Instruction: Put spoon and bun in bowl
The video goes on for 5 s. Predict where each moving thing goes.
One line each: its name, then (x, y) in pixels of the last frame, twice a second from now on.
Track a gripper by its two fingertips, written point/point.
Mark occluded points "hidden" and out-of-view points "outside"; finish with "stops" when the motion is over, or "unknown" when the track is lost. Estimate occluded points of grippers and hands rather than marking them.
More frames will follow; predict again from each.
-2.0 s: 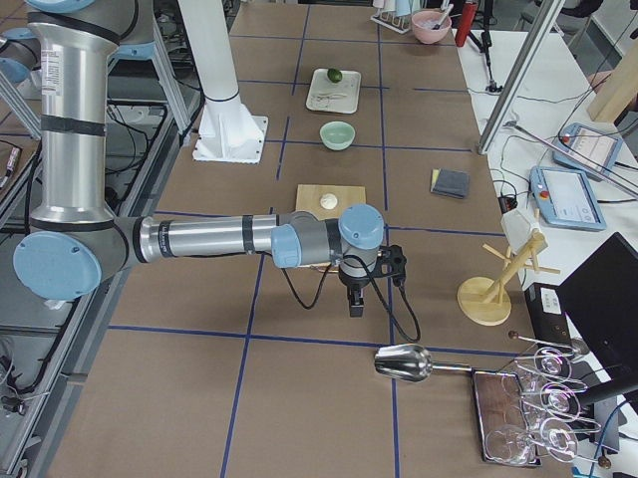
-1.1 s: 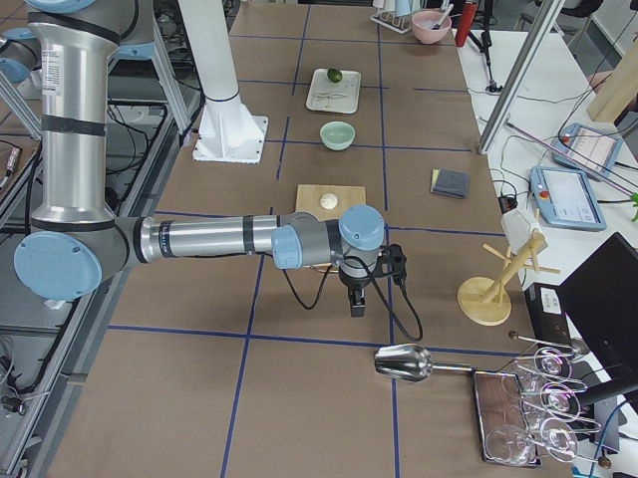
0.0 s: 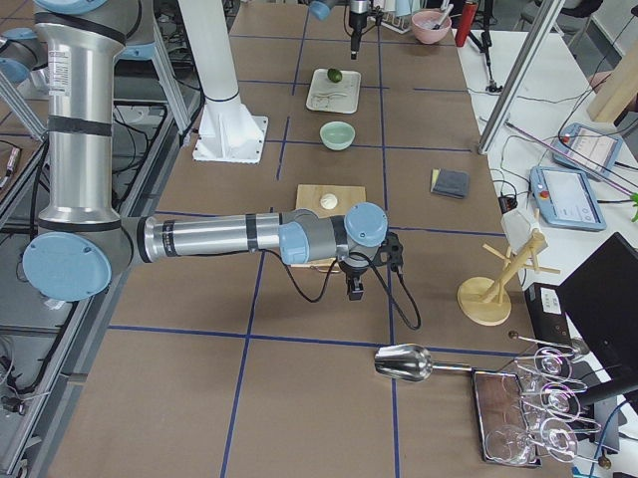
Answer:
white spoon: (330, 96) (330, 96) (330, 96) (330, 96) (330, 96) (330, 96) (330, 96) (331, 98) (332, 111) (335, 123) (340, 127)
left gripper: (355, 300)/(355, 293) (355, 299)/(355, 292) (355, 298)/(355, 291) (355, 297)/(355, 290) (356, 296)/(356, 289) (356, 296)/(356, 289) (356, 294)/(356, 287) (357, 291)/(357, 284) (359, 288)/(359, 281) (360, 282)/(360, 275) (359, 269)/(359, 262)
right gripper: (354, 60)/(354, 56) (348, 77)/(348, 73) (342, 93)/(342, 89) (340, 98)/(340, 94) (340, 98)/(340, 94) (337, 97)/(337, 93) (334, 96)/(334, 93) (337, 99)/(337, 96) (340, 111)/(340, 108) (344, 118)/(344, 115) (350, 113)/(350, 109)

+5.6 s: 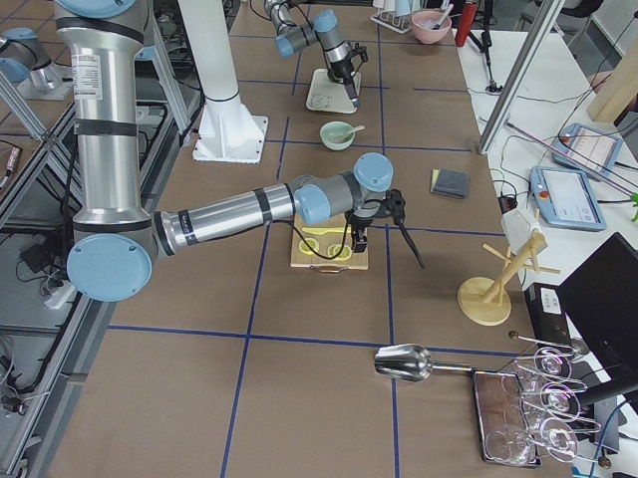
white round bun: hidden (329, 201) (329, 201) (329, 201) (329, 201) (329, 201) (329, 201) (331, 188) (334, 165) (337, 141) (339, 127)
left gripper: (359, 252)/(359, 245) (343, 225)/(343, 218) (335, 214)/(335, 206) (332, 213)/(332, 205) (329, 212)/(329, 204) (328, 211)/(328, 203) (327, 209)/(327, 203) (328, 195)/(329, 189) (330, 170)/(332, 165) (332, 145)/(335, 140) (334, 136)/(337, 131)
right gripper: (356, 108)/(356, 103) (357, 91)/(357, 87) (357, 85)/(357, 81) (357, 85)/(357, 81) (356, 86)/(356, 82) (356, 85)/(356, 81) (357, 85)/(357, 81) (356, 81)/(356, 77) (355, 75)/(355, 71) (354, 69)/(354, 65) (353, 66)/(353, 62)

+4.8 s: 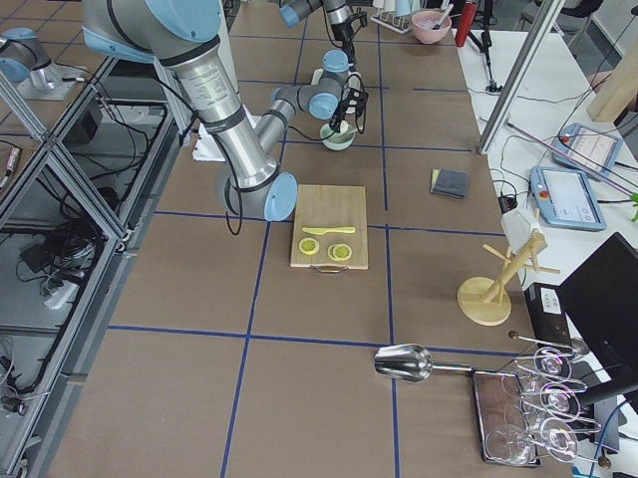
white round bun: (339, 127) hidden hidden hidden hidden hidden (337, 140) stops
left gripper: (333, 131)/(337, 126) (335, 143)/(338, 137) (336, 154)/(338, 148) (338, 165)/(339, 159) (341, 211)/(341, 205) (343, 260)/(344, 253) (346, 310)/(346, 302) (347, 319)/(347, 311) stops

